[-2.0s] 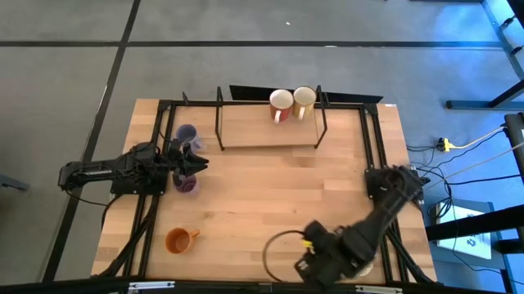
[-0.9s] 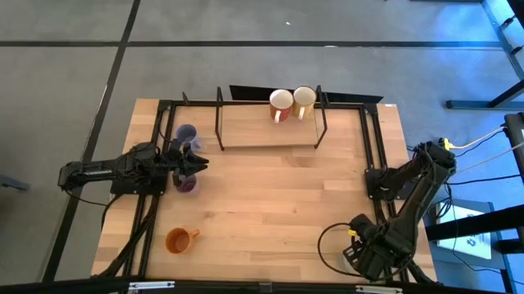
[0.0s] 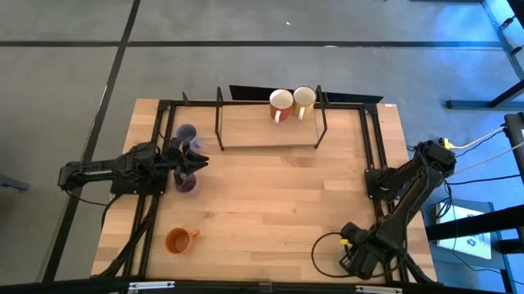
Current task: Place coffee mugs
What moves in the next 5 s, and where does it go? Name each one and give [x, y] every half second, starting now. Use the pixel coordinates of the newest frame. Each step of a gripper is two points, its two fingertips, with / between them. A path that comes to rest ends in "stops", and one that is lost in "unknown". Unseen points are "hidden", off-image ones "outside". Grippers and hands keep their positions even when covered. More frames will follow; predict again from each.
gray-blue mug with white interior: hidden [306, 217] [292, 198] [279, 189] [273, 189] [272, 189] [272, 189] [273, 189] [274, 187] stops
robot's left gripper: [209, 159]/[208, 163] [209, 159]/[208, 163] [209, 159]/[208, 163] [209, 159]/[208, 163] [209, 162]/[207, 167] [216, 166]/[216, 171] [243, 187]/[244, 193] [258, 200]/[259, 206] [261, 188]/[263, 194] [260, 180]/[263, 186] [256, 206]/[259, 210]
robot's right gripper: [356, 255]/[357, 254] [318, 224]/[318, 224] [298, 193]/[298, 193] [284, 189]/[284, 188] [279, 179]/[288, 174] [298, 202]/[303, 193] [299, 194]/[304, 186] [289, 183]/[293, 175] [286, 189]/[290, 182] [283, 193]/[286, 185] [289, 185]/[293, 177]

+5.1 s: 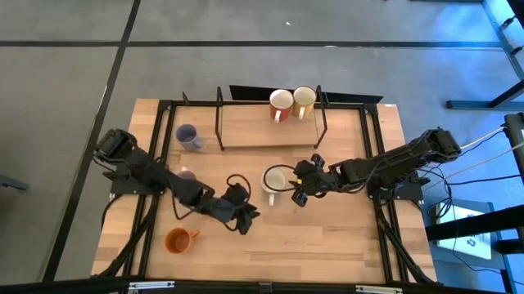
gray-blue mug with white interior: [273, 183] [273, 183] [272, 182] [271, 182] [271, 182] [271, 182] [267, 172] [260, 139] [255, 111] [255, 106] [257, 105]
robot's left gripper: [258, 209]/[260, 213] [262, 187]/[266, 191] [252, 183]/[256, 188] [257, 193]/[260, 198] [260, 194]/[263, 199] [264, 193]/[266, 196] [263, 188]/[264, 190] [260, 150]/[262, 152] [257, 119]/[259, 120] [258, 116]/[259, 117] [258, 115]/[259, 115]
robot's right gripper: [289, 181]/[293, 174] [286, 176]/[291, 169] [286, 184]/[290, 177] [285, 183]/[290, 176] [286, 183]/[290, 176] [286, 182]/[290, 175] [298, 183]/[303, 175] [321, 174]/[322, 165] [334, 165]/[336, 156] stops

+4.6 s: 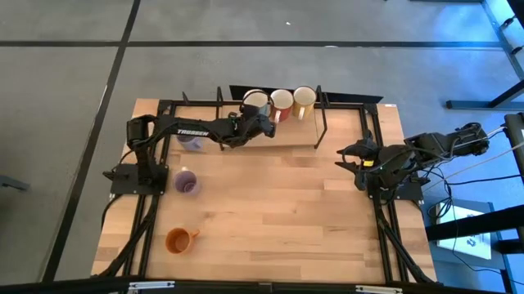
purple mug: [187, 182] [187, 182] [187, 182] [187, 182] [187, 182] [187, 182] [187, 182] [187, 182] [187, 182] [192, 181] [206, 178]
robot's left gripper: [258, 116]/[260, 116] [258, 115]/[260, 116] [259, 116]/[263, 118] [258, 115]/[264, 118] [262, 122]/[268, 125] [251, 163]/[255, 167] [212, 184]/[219, 187] [193, 185]/[202, 188] [194, 187]/[202, 189] [203, 188]/[204, 189] [245, 196]/[245, 197]

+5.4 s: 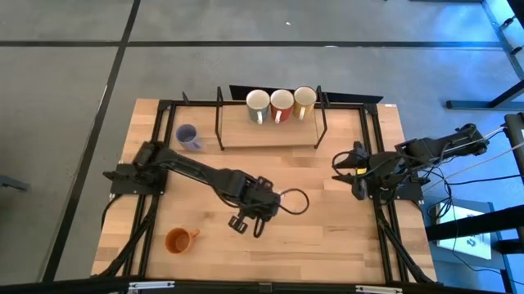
purple mug: hidden hidden hidden [262, 198] [262, 198] [262, 198] [263, 198] [271, 194] [275, 191] stops
robot's left gripper: [258, 210]/[258, 211] [251, 209]/[250, 210] [255, 203]/[251, 205] [257, 190]/[256, 196] [254, 180]/[262, 186] [251, 185]/[258, 191] [255, 189]/[259, 193] [270, 186]/[270, 187] [274, 174]/[274, 174] [277, 177]/[277, 178] [273, 179]/[273, 179]

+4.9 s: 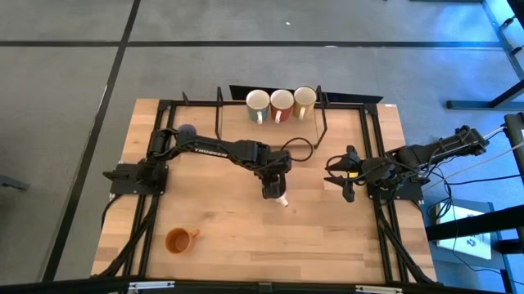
purple mug: [275, 190] [275, 190] [276, 188] [276, 188] [276, 188] [276, 188] [276, 185] [280, 171] [301, 147] [308, 128] [307, 125]
robot's left gripper: [275, 178]/[275, 179] [273, 178]/[273, 180] [275, 175]/[276, 182] [274, 177]/[275, 183] [259, 181]/[259, 188] [231, 181]/[231, 188] [229, 181]/[229, 188] [227, 182]/[227, 189] [225, 179]/[225, 186] stops
robot's right gripper: [324, 179]/[325, 170] [324, 179]/[325, 170] [324, 179]/[325, 170] [321, 182]/[322, 173] [305, 197]/[306, 184] [287, 204]/[290, 193] [284, 196]/[286, 194] [285, 182]/[286, 181] [306, 160]/[307, 160] [309, 140]/[310, 140] [307, 137]/[308, 137]

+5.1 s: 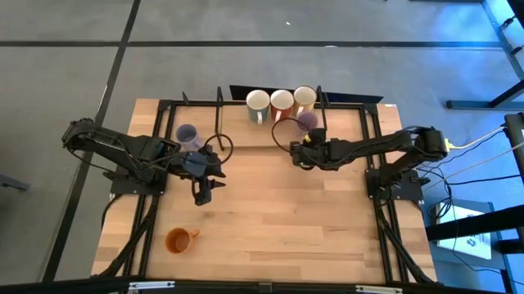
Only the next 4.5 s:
robot's left gripper: [226, 177]/[226, 184] [226, 177]/[226, 184] [226, 177]/[226, 184] [223, 174]/[223, 181] [209, 149]/[211, 155] [178, 130]/[186, 137] [182, 138]/[189, 143] [185, 141]/[189, 149] [186, 146]/[190, 154] [187, 149]/[188, 154]
robot's right gripper: [306, 138]/[307, 138] [305, 139]/[307, 139] [302, 139]/[309, 139] [304, 135]/[313, 134] [304, 127]/[314, 124] [291, 152]/[298, 144] [293, 163]/[299, 154] stops

